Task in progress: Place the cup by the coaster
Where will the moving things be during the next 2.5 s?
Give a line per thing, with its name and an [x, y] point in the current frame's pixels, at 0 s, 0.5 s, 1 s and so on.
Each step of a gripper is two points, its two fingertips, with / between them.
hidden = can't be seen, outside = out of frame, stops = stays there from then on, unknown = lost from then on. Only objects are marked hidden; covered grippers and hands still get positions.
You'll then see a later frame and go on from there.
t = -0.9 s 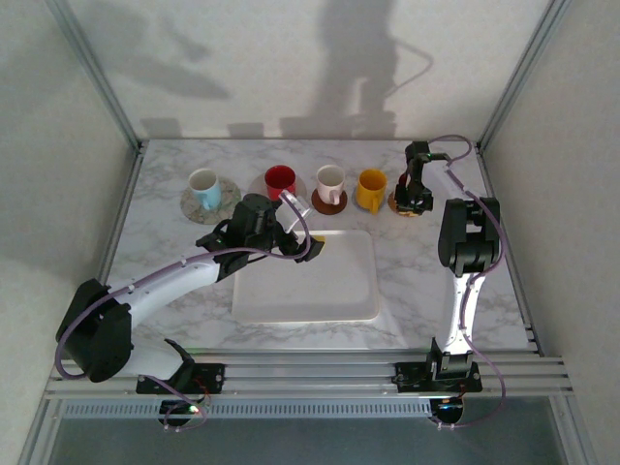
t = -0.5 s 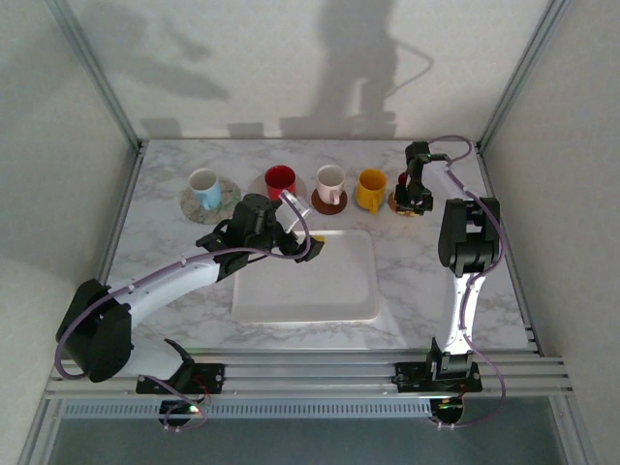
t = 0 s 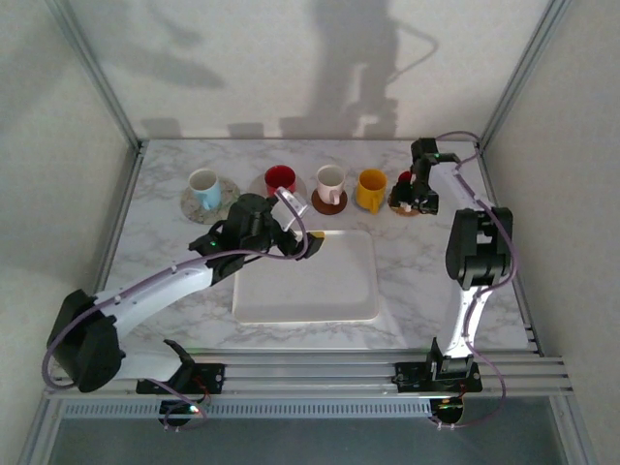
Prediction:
robot's left gripper: [297, 207]/[321, 233] [255, 165]/[292, 187] [186, 204]/[228, 209] [166, 233]/[203, 228] [159, 241]/[193, 231] [167, 230]/[200, 222]
robot's right gripper: [398, 206]/[422, 211] [407, 185]/[442, 194] [414, 205]/[449, 215] [419, 234]/[454, 242] [416, 233]/[449, 240] [406, 226]/[438, 230]

